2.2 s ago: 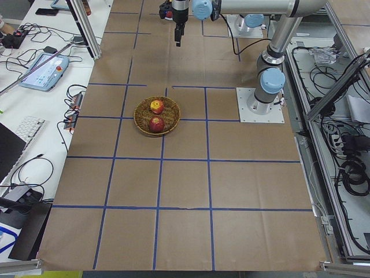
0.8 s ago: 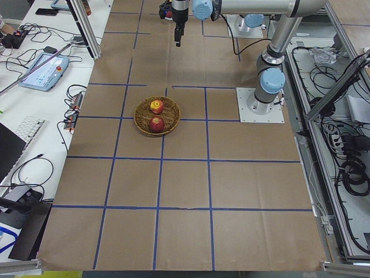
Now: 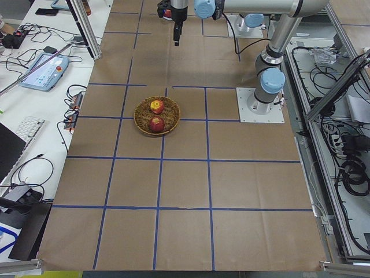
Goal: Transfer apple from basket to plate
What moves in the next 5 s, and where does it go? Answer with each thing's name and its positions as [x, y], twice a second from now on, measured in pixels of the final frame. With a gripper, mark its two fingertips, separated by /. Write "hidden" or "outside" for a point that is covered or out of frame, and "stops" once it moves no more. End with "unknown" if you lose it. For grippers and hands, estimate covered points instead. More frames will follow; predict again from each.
red-yellow apple: [157, 107] [157, 107] [157, 107] [157, 107] [157, 107] [157, 107] [157, 102] [159, 85] [161, 71] [164, 63] [167, 55]
robot's left gripper: [177, 46]/[180, 35] [172, 59]/[175, 48] [160, 89]/[165, 77] [159, 100]/[164, 89] [158, 108]/[162, 96] [157, 113]/[162, 101] [155, 113]/[158, 105] [156, 100]/[158, 93] [161, 68]/[162, 63] [166, 55]/[167, 50] [167, 58]/[167, 53]

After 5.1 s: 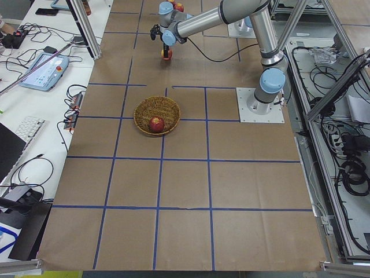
red-yellow apple: [167, 54] [167, 54] [167, 54] [167, 54] [167, 54] [167, 54] [167, 54] [167, 54] [167, 53] [168, 36] [168, 20]
robot's left gripper: [167, 58]/[167, 53] [167, 55]/[168, 47] [168, 42]/[170, 32] [177, 41]/[180, 30] [178, 41]/[181, 31] [176, 40]/[180, 29] [177, 39]/[180, 29] [176, 36]/[179, 25] stops
robot's right gripper: outside outside outside outside [170, 11]/[171, 3] [164, 37]/[167, 29] [165, 51]/[167, 42] [164, 57]/[166, 48] [166, 60]/[168, 52] [165, 55]/[166, 50] [163, 26]/[163, 21]

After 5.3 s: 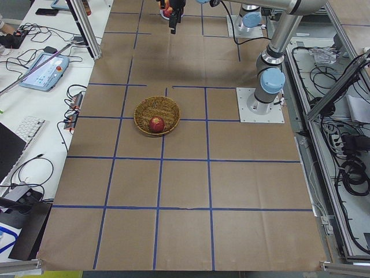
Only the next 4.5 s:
robot's left gripper: [173, 34]/[178, 24] [173, 36]/[179, 26] [175, 33]/[180, 23] [177, 30]/[183, 20] stops
robot's right gripper: [164, 9]/[164, 5] [170, 1]/outside [171, 3]/outside [171, 5]/[171, 1] [171, 4]/outside outside outside outside outside outside

